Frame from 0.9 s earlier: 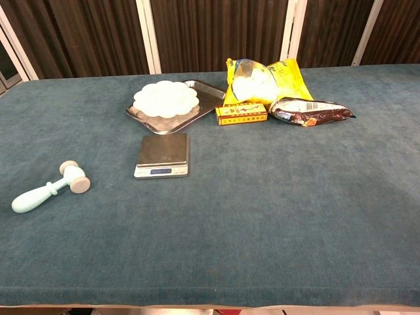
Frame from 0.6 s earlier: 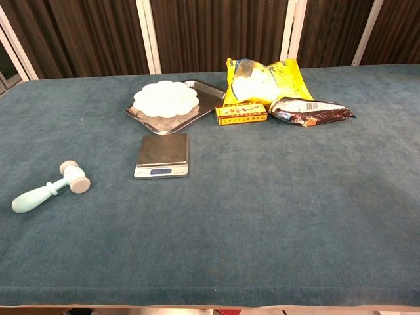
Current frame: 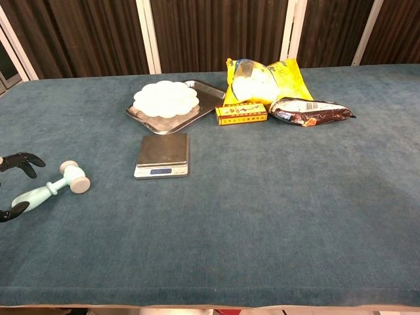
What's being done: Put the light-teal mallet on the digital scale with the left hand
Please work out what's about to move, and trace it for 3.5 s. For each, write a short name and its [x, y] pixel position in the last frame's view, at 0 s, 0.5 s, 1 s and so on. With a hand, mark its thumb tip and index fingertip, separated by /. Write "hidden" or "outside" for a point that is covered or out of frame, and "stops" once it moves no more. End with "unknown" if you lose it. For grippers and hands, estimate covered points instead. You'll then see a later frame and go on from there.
light-teal toy mallet: [53, 188] [52, 186] [54, 171] [98, 125] [167, 136] [167, 140] [162, 142] [162, 142]
left robot hand: [28, 203]/[35, 177] [37, 205]/[37, 186] [43, 190]/[35, 174] [89, 145]/[77, 129] [155, 155]/[145, 139] [155, 159]/[146, 143] [150, 156]/[150, 126] [142, 154]/[146, 105]

